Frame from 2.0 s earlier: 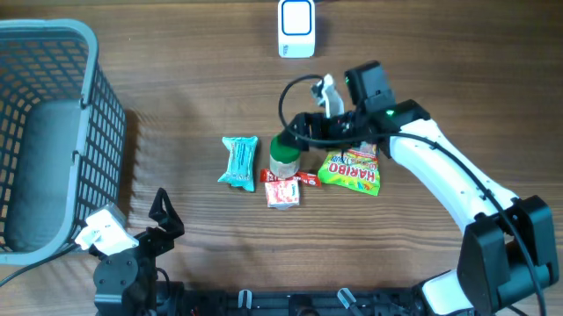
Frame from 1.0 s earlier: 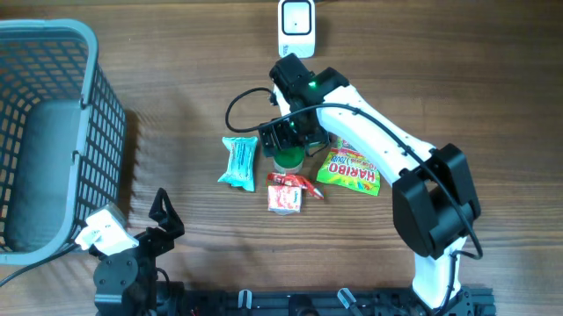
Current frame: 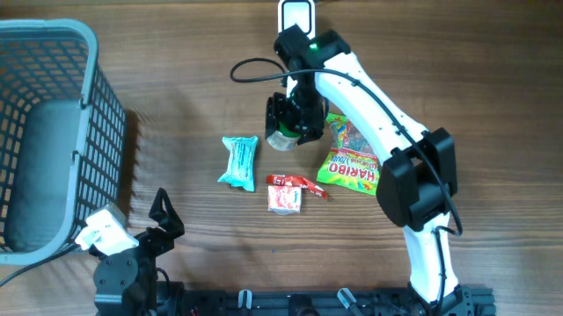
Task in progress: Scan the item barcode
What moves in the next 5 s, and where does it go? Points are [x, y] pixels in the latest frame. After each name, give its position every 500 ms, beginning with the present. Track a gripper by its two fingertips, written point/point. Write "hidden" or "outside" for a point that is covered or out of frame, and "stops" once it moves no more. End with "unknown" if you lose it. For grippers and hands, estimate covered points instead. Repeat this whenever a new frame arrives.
green Haribo candy bag: [352, 154] [352, 154] [352, 154] [352, 154] [352, 154] [352, 154] [326, 146] [275, 107] [263, 85] [272, 54] [291, 32]
robot's right gripper: [267, 135]/[295, 141] [247, 13]/[275, 11] [271, 5]/[296, 3] [553, 69]/outside outside [327, 126]/[370, 135] [356, 158]/[357, 158] [263, 111]/[263, 110] [253, 94]/[253, 92] [274, 75]/[275, 75] [278, 32]/[279, 33]

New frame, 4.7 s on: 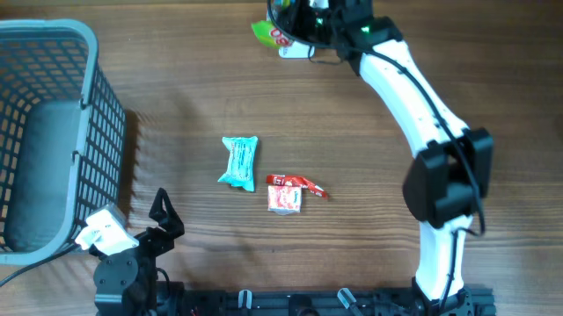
green Haribo candy bag: [277, 25] [301, 37] [498, 51] [531, 111] stops
teal packet: [239, 162] [239, 162] [239, 162] [239, 162] [241, 163] [242, 164] [245, 165] [270, 138] [270, 127] hidden hidden
robot's right gripper: [276, 18]/[277, 18] [282, 32]/[283, 33] [516, 50]/[517, 52] [547, 93]/outside [328, 85]/[365, 97] [225, 161]/[257, 152] [249, 163]/[258, 162] [263, 145]/[266, 146] [262, 125]/[265, 128] [270, 69]/[274, 70] outside

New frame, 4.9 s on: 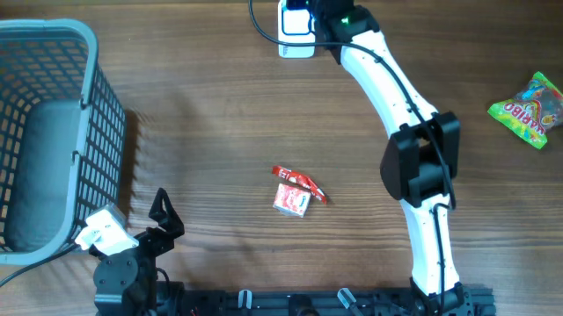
red stick sachet: [301, 182] [301, 182] [301, 182] [301, 182] [301, 182] [299, 186] [292, 182] [284, 166] [301, 175] [314, 190] [312, 195]
small pink and white pack: [292, 200] [292, 200] [292, 200] [292, 200] [292, 200] [292, 203] [280, 212] [270, 219] stops
robot's right gripper: outside [316, 12]/[320, 11] [514, 46]/[519, 47] [434, 22]/[477, 35] [278, 161]/[310, 143] [283, 186]/[301, 171] [286, 191]/[287, 191] [293, 155]/[293, 155] [338, 195]/[338, 195] [298, 138]/[334, 158] [291, 181]/[324, 164]

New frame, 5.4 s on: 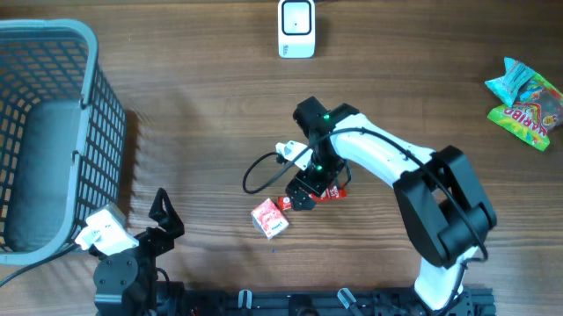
red stick sachet: [311, 197] [316, 199] [319, 201] [315, 198] [307, 188] [308, 184] [307, 193] [267, 160] [252, 138] hidden hidden
robot's right gripper: [295, 208]/[315, 182] [305, 212]/[325, 182] [307, 203]/[325, 173] [321, 213]/[321, 213] [297, 194]/[298, 194] [284, 192]/[313, 168] [302, 190]/[302, 190] [260, 156]/[260, 157] [244, 87]/[245, 87] outside outside

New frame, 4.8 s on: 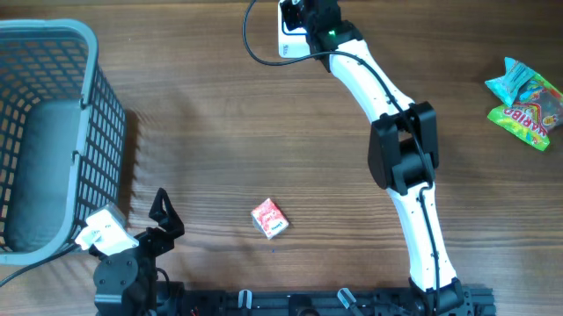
red stick sachet: hidden hidden [502, 129] [523, 140] [513, 157] stops
small pink and white pack: [270, 219] [270, 219] [270, 219] [270, 219] [270, 219] [270, 219] [270, 219] [267, 217] [281, 195] [301, 167] [301, 167]
robot's right gripper: outside [304, 7]/[304, 7] [504, 85]/[504, 85] [543, 137]/[543, 138] [505, 97]/[532, 131] [258, 150]/[298, 162] [257, 199]/[280, 211] [250, 213]/[265, 221] [282, 169]/[282, 170] [298, 97]/[307, 108] [326, 146]/[326, 147]

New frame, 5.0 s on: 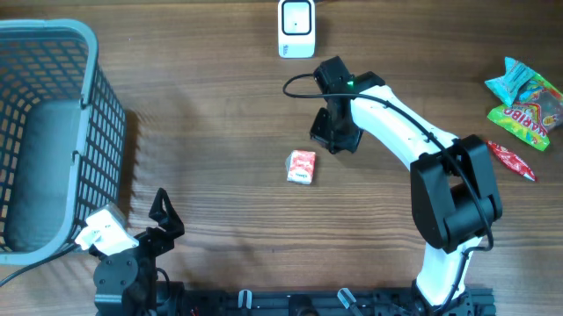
small pink and white pack: [301, 167] [301, 167] [301, 168] [295, 161] [292, 157] hidden hidden [287, 9] [432, 53] [472, 80] [476, 100]
robot's right gripper: [326, 146]/[326, 147] [300, 146]/[328, 134] [290, 167]/[303, 137] [304, 167]/[305, 165] [300, 164]/[302, 165] [276, 146]/[278, 148] outside outside [461, 24]/[464, 24] [472, 89]/[501, 94] [506, 12]/outside

